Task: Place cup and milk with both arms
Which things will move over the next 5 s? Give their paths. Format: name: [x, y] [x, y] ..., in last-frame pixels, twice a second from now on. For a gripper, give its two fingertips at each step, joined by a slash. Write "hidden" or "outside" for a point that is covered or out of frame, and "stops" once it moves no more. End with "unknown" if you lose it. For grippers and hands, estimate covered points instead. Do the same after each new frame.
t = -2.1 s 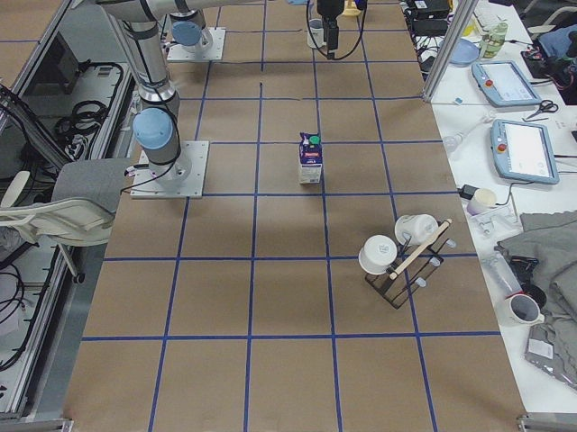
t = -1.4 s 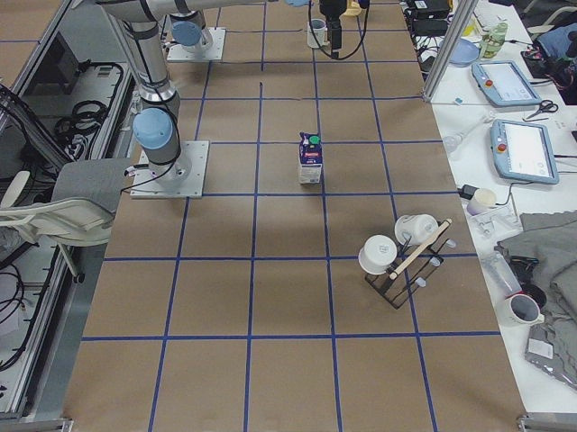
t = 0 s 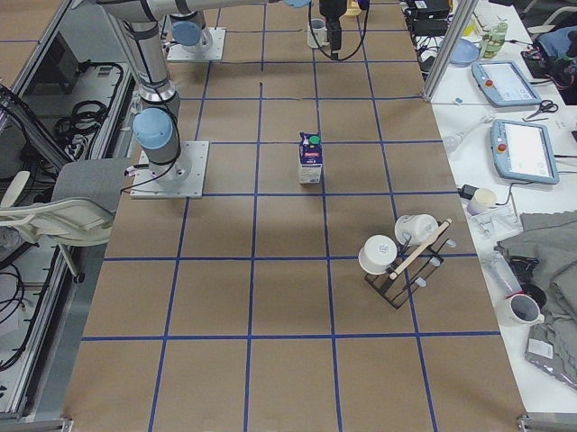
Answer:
white mug: [316, 33] [316, 33] [316, 34] [316, 34] [316, 35] [326, 36] [330, 43] [322, 65] [313, 86] stops
robot's left gripper: outside outside [319, 19]/[320, 29] [316, 31]/[317, 39] [316, 37]/[316, 37] [325, 29]/[325, 30] [332, 42]/[332, 43] [329, 70]/[329, 70] [315, 87]/[315, 87] [310, 84]/[312, 87] [319, 51]/[325, 61]
robot's right gripper: [331, 43]/[334, 59] [329, 45]/[332, 61] [329, 45]/[332, 61] [329, 46]/[332, 62] [328, 45]/[331, 62] [328, 45]/[332, 62] [329, 45]/[332, 62] [329, 45]/[332, 62] [329, 45]/[332, 62] [329, 46]/[332, 62] [330, 61]/[333, 78]

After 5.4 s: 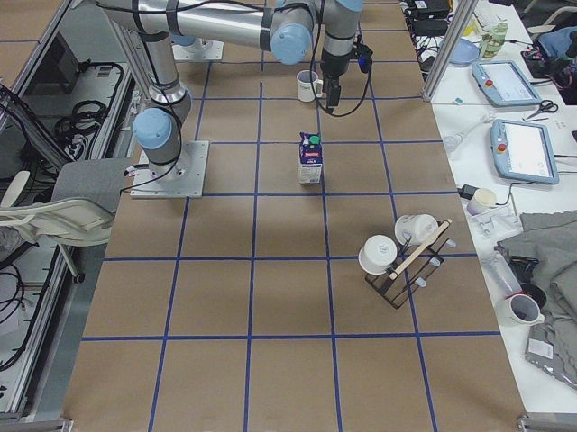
blue and white milk carton: [310, 159] [310, 159] [310, 159] [310, 159] [314, 155] [322, 148] [320, 124] [316, 97] [313, 94] [311, 95] [308, 95]
robot's left gripper: [322, 8]/[326, 17] outside stops
robot's right gripper: [326, 94]/[329, 113] [316, 121]/[318, 141] [309, 131]/[311, 151] [309, 136]/[310, 150] [310, 139]/[311, 147] [320, 127]/[321, 135] [330, 93]/[331, 100] [317, 74]/[317, 80] [310, 74]/[310, 80] [309, 74]/[308, 83] [315, 66]/[315, 79]

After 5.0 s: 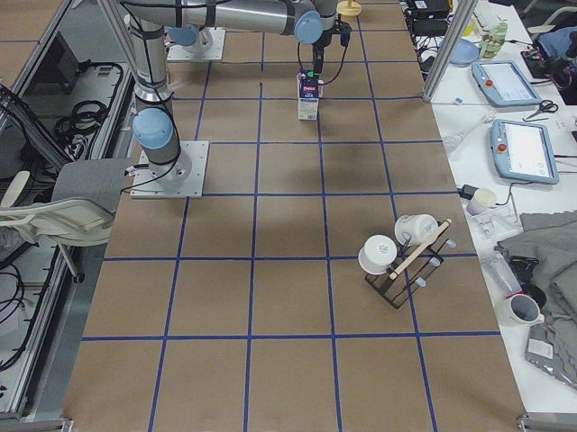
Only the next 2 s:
robot's right gripper: [315, 66]/[315, 79] [319, 39]/[319, 55] [316, 28]/[317, 45] [326, 41]/[329, 59] [327, 43]/[329, 61]

